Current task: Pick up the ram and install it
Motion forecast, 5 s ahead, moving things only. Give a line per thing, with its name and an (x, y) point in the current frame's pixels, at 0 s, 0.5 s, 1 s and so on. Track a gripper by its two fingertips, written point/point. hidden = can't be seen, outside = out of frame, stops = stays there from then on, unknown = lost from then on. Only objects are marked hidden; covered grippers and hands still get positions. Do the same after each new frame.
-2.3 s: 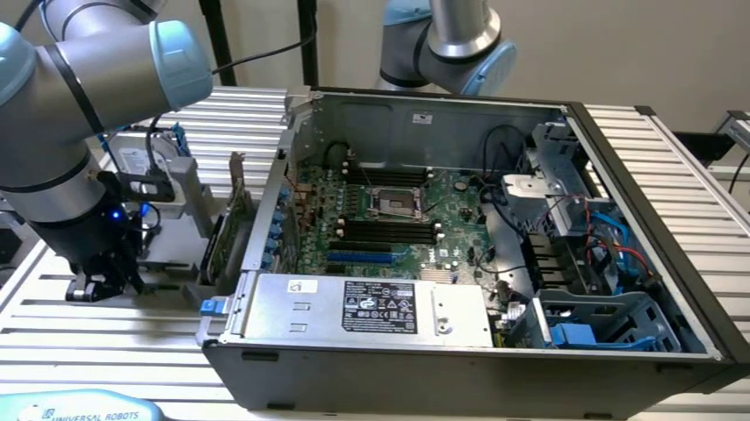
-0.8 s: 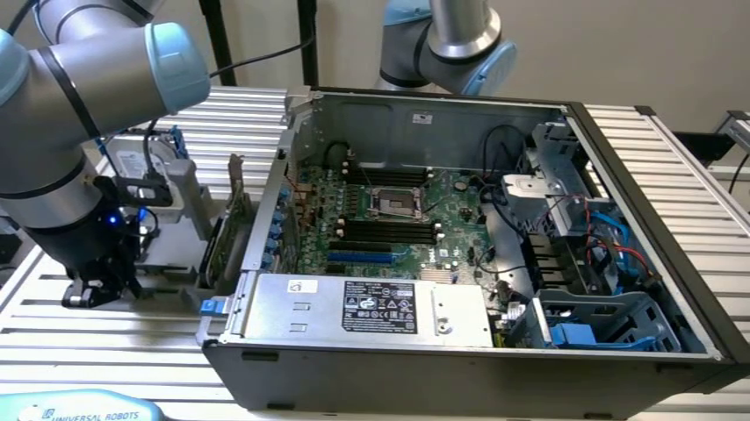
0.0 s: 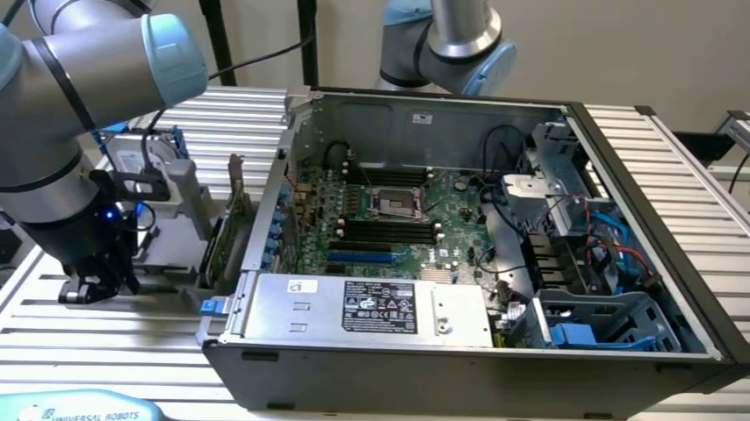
green RAM stick: (127, 291) (120, 283) (114, 274) (107, 266) (102, 255) (100, 240) (105, 226) (112, 211) (118, 197) (125, 182) (139, 169)
gripper: (128, 290)/(127, 292) (124, 284)/(123, 286) (120, 275)/(119, 278) (115, 264)/(113, 267) (111, 252)/(109, 255) (111, 240)/(110, 242) (113, 226)/(112, 228) (115, 211)/(114, 213) (120, 195)/(119, 197) (135, 179)/(134, 182) (153, 165)/(152, 167)

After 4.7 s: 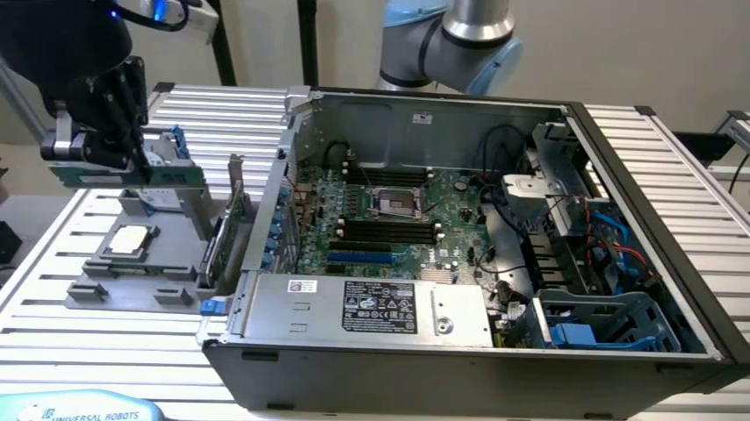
green RAM stick: (128, 177) (146, 164) (165, 151) (189, 143) (213, 134) (237, 134) (260, 134) (284, 134) (307, 133) (323, 133) (337, 133)
gripper: (142, 173)/(141, 176) (161, 159)/(160, 162) (181, 147)/(180, 150) (204, 139)/(204, 141) (230, 132)/(229, 135) (256, 130)/(256, 132) (282, 129)/(282, 132) (304, 129)/(304, 132) (320, 130)/(320, 133) (333, 130)/(334, 133) (346, 131)/(346, 133)

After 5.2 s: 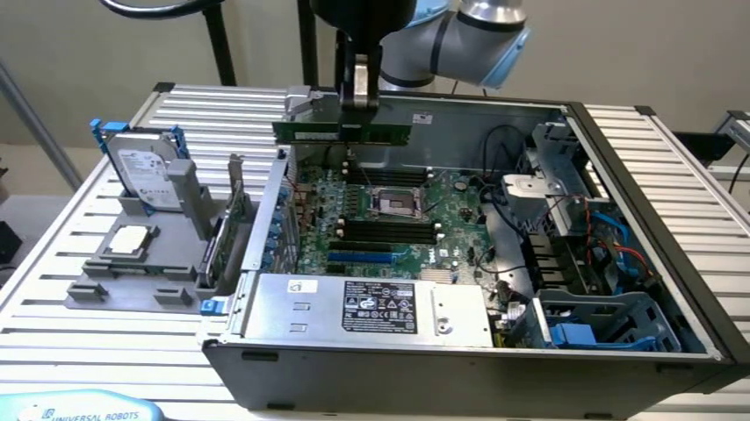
green RAM stick: (342, 133) (350, 136) (357, 134) (363, 132) (375, 133) (387, 134) (394, 136) (396, 139) (397, 142) stops
gripper: (350, 132)/(350, 134) (358, 134)/(358, 136) (363, 133)/(363, 135) (370, 131)/(370, 133) (382, 131)/(382, 133) (394, 133)/(394, 135) (401, 136)/(402, 138) (402, 141)/(403, 142) stops

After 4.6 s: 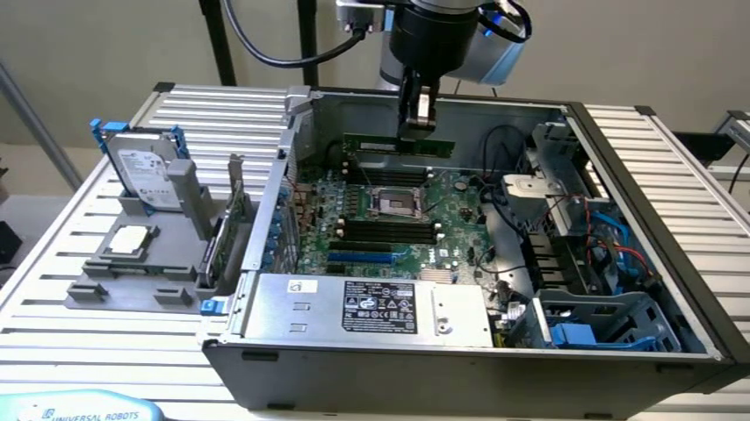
green RAM stick: (398, 146) (398, 146) (398, 146) (398, 148) (398, 151) (398, 156) (397, 158) (396, 163) (395, 168) (395, 174) (394, 180)
gripper: (403, 146)/(403, 148) (403, 146)/(403, 148) (403, 146)/(403, 148) (403, 146)/(403, 148) (403, 152)/(403, 154) (403, 155)/(403, 157) (401, 158)/(401, 160) (400, 163)/(400, 165) (399, 169)/(400, 171) (399, 174)/(399, 176) (398, 181)/(398, 182)

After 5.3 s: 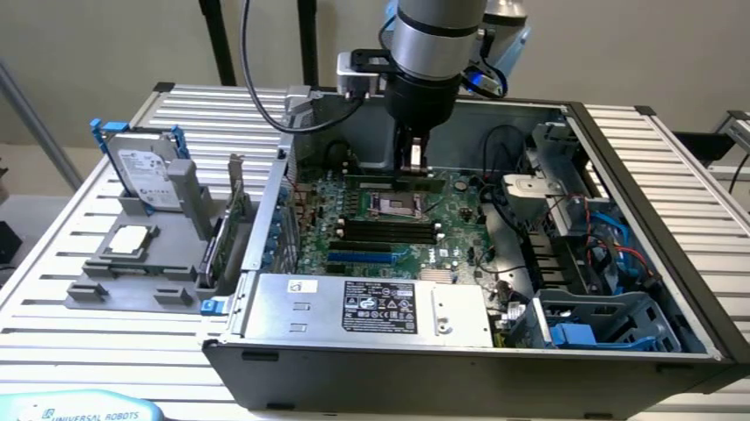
green RAM stick: (394, 184) (395, 191) (394, 195) (393, 200) (393, 201) (394, 203) (394, 203) (394, 203) (394, 204) (394, 207) (393, 211)
gripper: (398, 185)/(398, 187) (398, 191)/(398, 193) (398, 196)/(398, 198) (397, 201)/(397, 203) (398, 204)/(398, 206) (398, 205)/(399, 206) (399, 205)/(399, 207) (399, 205)/(399, 207) (399, 205)/(399, 207) (398, 207)/(399, 209) (398, 212)/(398, 214)

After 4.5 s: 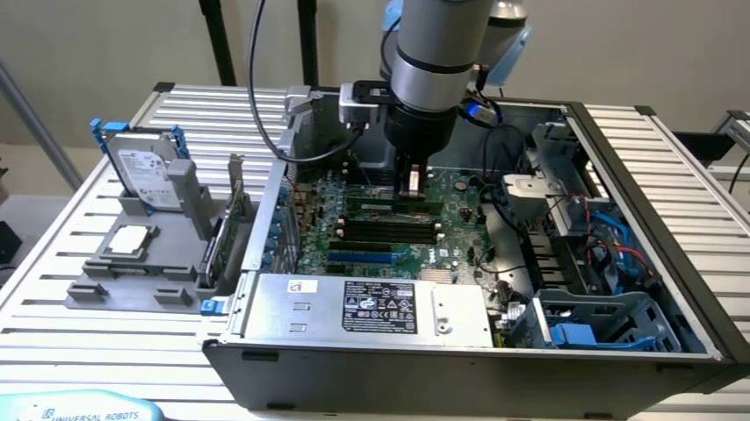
green RAM stick: (394, 207) (393, 211) (392, 214) (392, 216) (392, 218) (392, 220) (391, 222) stops
gripper: (398, 207)/(399, 209) (398, 212)/(398, 214) (397, 217)/(397, 218) (397, 220)/(397, 222) (397, 221)/(397, 223) (396, 223)/(396, 224) stops

